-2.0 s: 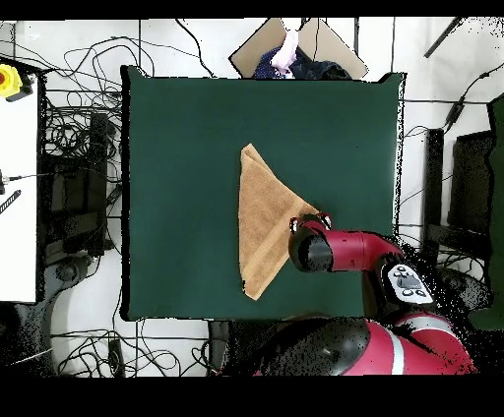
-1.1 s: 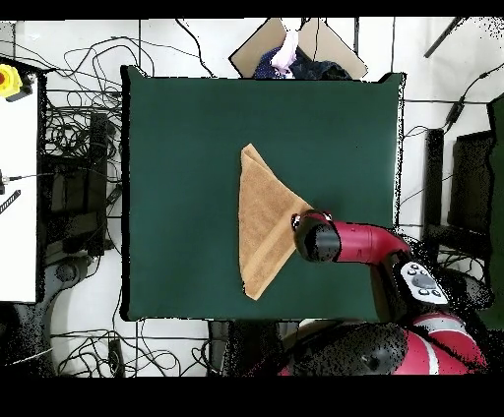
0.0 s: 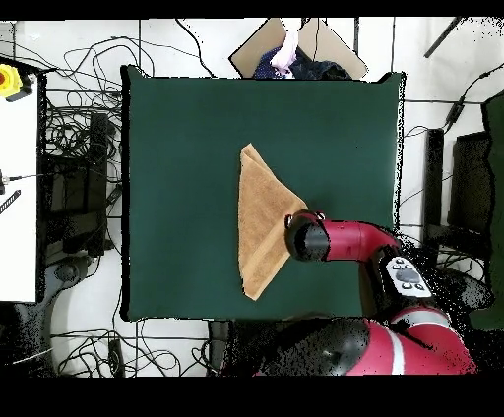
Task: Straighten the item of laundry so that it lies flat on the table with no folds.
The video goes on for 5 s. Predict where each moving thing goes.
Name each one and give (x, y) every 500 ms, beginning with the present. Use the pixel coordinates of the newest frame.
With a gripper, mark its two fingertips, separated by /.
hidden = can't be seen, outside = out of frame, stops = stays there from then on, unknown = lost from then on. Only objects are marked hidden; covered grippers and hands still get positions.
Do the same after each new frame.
tan towel: (267, 220) (256, 222) (245, 228) (240, 232) (239, 232) (229, 233) (213, 238) (210, 239) (209, 239) (226, 233) (258, 223)
gripper: (303, 217)/(303, 217) (279, 227)/(279, 227) (243, 248)/(243, 248) (237, 252)/(237, 252) (236, 251)/(236, 251) (210, 257)/(210, 257) (190, 259)/(190, 259) (192, 263)/(192, 263) (190, 267)/(190, 267) (220, 248)/(220, 248) (279, 216)/(279, 216)

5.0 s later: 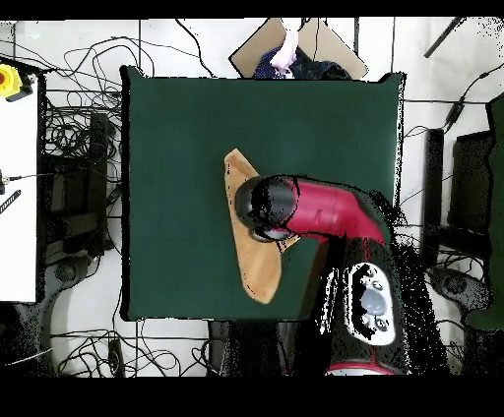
tan towel: (258, 223) (277, 216) (267, 214) (239, 218) (217, 246) (212, 252) stops
gripper: (282, 215)/(282, 215) (303, 206)/(303, 206) (267, 215)/(267, 215) (202, 245)/(202, 245) (165, 283)/(165, 283) (149, 262)/(163, 264) (161, 275)/(175, 280) (183, 254)/(197, 261) (209, 220)/(223, 226) (223, 211)/(237, 217) (234, 204)/(248, 210)

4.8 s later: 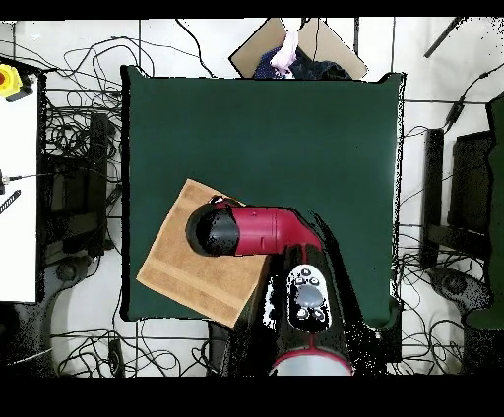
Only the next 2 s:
gripper: (231, 206)/(245, 212) (234, 202)/(248, 208) (243, 201)/(257, 207) (262, 197)/(278, 201) (267, 199)/(284, 200)

